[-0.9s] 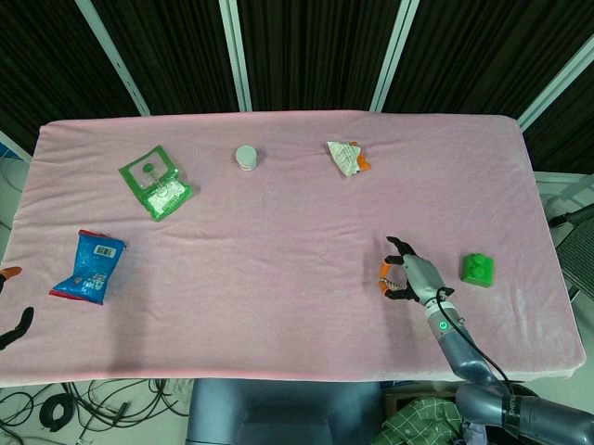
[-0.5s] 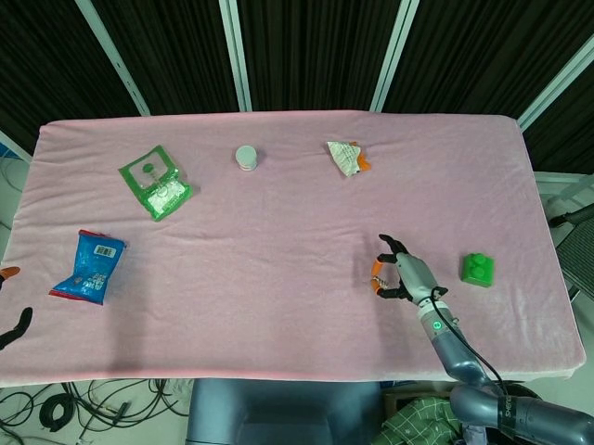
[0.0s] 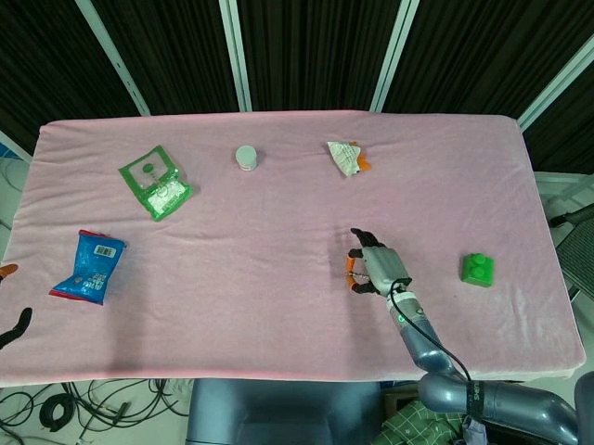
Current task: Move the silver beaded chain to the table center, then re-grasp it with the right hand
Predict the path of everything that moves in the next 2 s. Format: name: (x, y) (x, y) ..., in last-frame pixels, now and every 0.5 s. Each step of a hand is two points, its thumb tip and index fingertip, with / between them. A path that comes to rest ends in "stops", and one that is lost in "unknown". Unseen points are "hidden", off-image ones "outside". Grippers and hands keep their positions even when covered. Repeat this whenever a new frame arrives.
silver beaded chain: (367, 277) (332, 276) (326, 279) stops
right robot hand: (349, 276)/(349, 271) (316, 279)/(316, 273) (312, 284)/(309, 249) (340, 280)/(335, 224) (386, 270)/(381, 209)

